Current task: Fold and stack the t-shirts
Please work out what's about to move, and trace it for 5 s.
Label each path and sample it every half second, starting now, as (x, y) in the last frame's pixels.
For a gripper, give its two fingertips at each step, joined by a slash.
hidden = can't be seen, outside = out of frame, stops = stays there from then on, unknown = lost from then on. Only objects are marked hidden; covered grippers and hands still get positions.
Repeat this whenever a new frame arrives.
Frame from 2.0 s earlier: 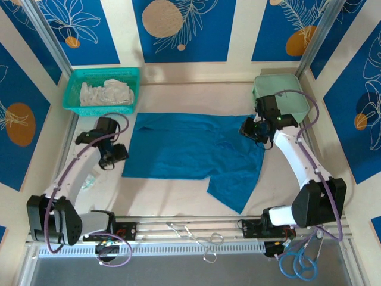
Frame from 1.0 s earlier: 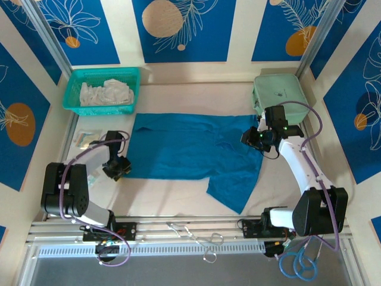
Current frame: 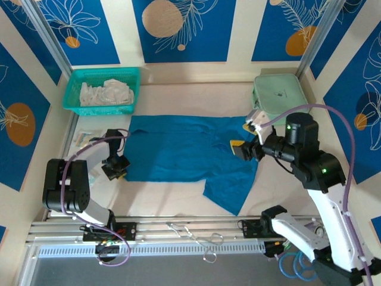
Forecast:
blue t-shirt: (195, 154) (197, 154) (197, 154) (197, 154) (196, 153) (195, 151) (192, 148) (191, 140) stops
robot's left gripper: (122, 175)/(123, 175) (127, 163)/(128, 163) (128, 162)/(128, 162) (127, 161)/(127, 160) (127, 160)/(127, 160) (127, 161)/(128, 161) (121, 167)/(121, 167) (115, 149)/(115, 149) (120, 142)/(120, 142) (118, 143)/(126, 140) (105, 134)/(124, 123)
robot's right gripper: (232, 140)/(244, 126) (246, 206)/(243, 190) (242, 215)/(236, 204) (241, 220)/(236, 212) (237, 212)/(236, 212) (232, 186)/(232, 186) (233, 159)/(233, 159) (240, 132)/(240, 132) (241, 122)/(241, 121) (242, 121)/(243, 120) (248, 116)/(256, 113)

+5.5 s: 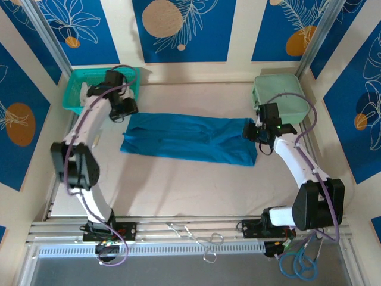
blue t-shirt: (191, 139) (191, 139) (190, 143) (188, 147) (186, 152) (184, 157) stops
robot's left gripper: (123, 115)/(134, 112) (148, 120)/(157, 118) (145, 137)/(154, 137) (150, 169)/(160, 168) (147, 159)/(161, 156) (142, 162)/(156, 160) (141, 161)/(155, 159) (141, 161)/(155, 159) (141, 162)/(155, 159) (141, 163)/(155, 161) (142, 165)/(156, 163)
robot's right gripper: (248, 133)/(257, 135) (240, 152)/(245, 155) (239, 139)/(243, 141) (238, 121)/(242, 123) (209, 120)/(214, 120) (205, 135)/(210, 135) (205, 131)/(210, 131) (206, 132)/(211, 132) (208, 132)/(208, 132) (193, 132)/(194, 132) (189, 133)/(196, 132)

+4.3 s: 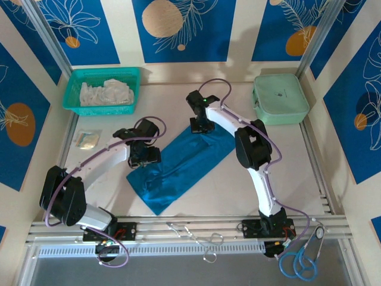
blue t-shirt: (183, 159) (182, 157) (182, 157) (180, 154) (186, 147) (193, 144) stops
robot's left gripper: (141, 162)/(155, 160) (142, 164)/(156, 162) (141, 173)/(155, 172) (142, 179)/(154, 177) (170, 177)/(181, 173) (167, 183)/(183, 179) (165, 171)/(179, 168) (150, 140)/(171, 145) (159, 132)/(169, 155) (174, 175)/(170, 193) (176, 184)/(169, 201)
robot's right gripper: (201, 132)/(201, 132) (189, 133)/(194, 132) (204, 129)/(210, 129) (215, 133)/(219, 135) (205, 110)/(209, 111) (209, 106)/(213, 108) (208, 129)/(213, 130) (211, 140)/(220, 138) (211, 177)/(216, 160) (218, 204)/(216, 187) (217, 200)/(216, 184)

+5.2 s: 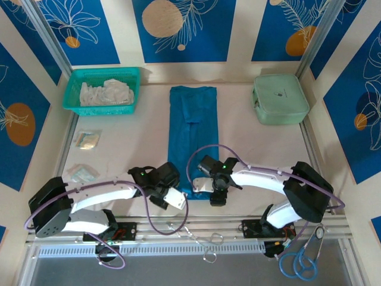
blue t-shirt: (193, 144) (193, 144) (193, 144) (193, 145) (194, 147) (195, 148) (195, 139) (196, 135) stops
robot's left gripper: (176, 187)/(168, 202) (171, 190)/(164, 202) (169, 188)/(164, 197) (167, 192)/(164, 197) (166, 194)/(166, 194) (167, 191)/(167, 192) (172, 153)/(172, 153) (172, 135)/(172, 135) (173, 133)/(173, 133) (168, 114)/(171, 123) (161, 117)/(166, 129)
robot's right gripper: (216, 200)/(215, 184) (216, 199)/(215, 185) (216, 198)/(215, 186) (215, 197)/(215, 188) (214, 192)/(214, 191) (217, 194)/(217, 193) (218, 162)/(218, 161) (219, 142)/(220, 141) (218, 138)/(219, 137) (220, 130)/(227, 124) (222, 138)/(228, 128)

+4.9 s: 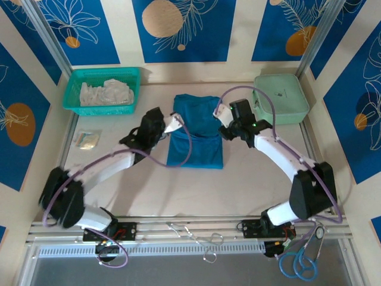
blue t-shirt: (196, 133) (196, 133) (196, 133) (196, 133) (195, 132) (195, 132) (198, 135) (194, 145) (194, 140) (195, 135) (197, 131)
robot's left gripper: (159, 111)/(165, 122) (168, 155)/(165, 168) (171, 163)/(168, 173) (173, 158)/(169, 169) (172, 157)/(168, 169) (170, 163)/(170, 163) (169, 153)/(169, 153) (166, 161)/(166, 162) (166, 143)/(166, 143) (169, 118)/(169, 118) (173, 111)/(173, 111)
robot's right gripper: (222, 130)/(230, 122) (220, 171)/(220, 156) (220, 175)/(219, 160) (219, 173)/(218, 160) (217, 170)/(216, 159) (215, 163)/(215, 162) (216, 167)/(216, 167) (218, 167)/(218, 166) (222, 147)/(222, 147) (220, 128)/(220, 128) (221, 122)/(221, 121)

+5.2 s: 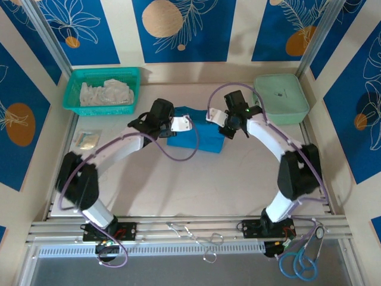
blue t-shirt: (197, 130) (198, 148) (200, 159) (198, 156) (198, 154) (198, 153) (198, 153) (198, 152) (197, 152) (196, 152) (194, 152)
robot's left gripper: (174, 120)/(174, 121) (174, 149)/(174, 149) (171, 150)/(171, 150) (170, 134)/(170, 134) (176, 136)/(176, 136) (171, 119)/(178, 133) (141, 97)/(162, 113) (147, 149)/(167, 153) (159, 153)/(177, 154) (167, 154)/(173, 155) (169, 153)/(174, 153)
robot's right gripper: (222, 128)/(222, 128) (222, 164)/(222, 163) (227, 156)/(227, 156) (222, 143)/(222, 142) (222, 144)/(222, 144) (221, 134)/(228, 127) (254, 112)/(264, 113) (225, 153)/(236, 158) (220, 158)/(233, 163) (226, 161)/(231, 162) (218, 159)/(227, 160)

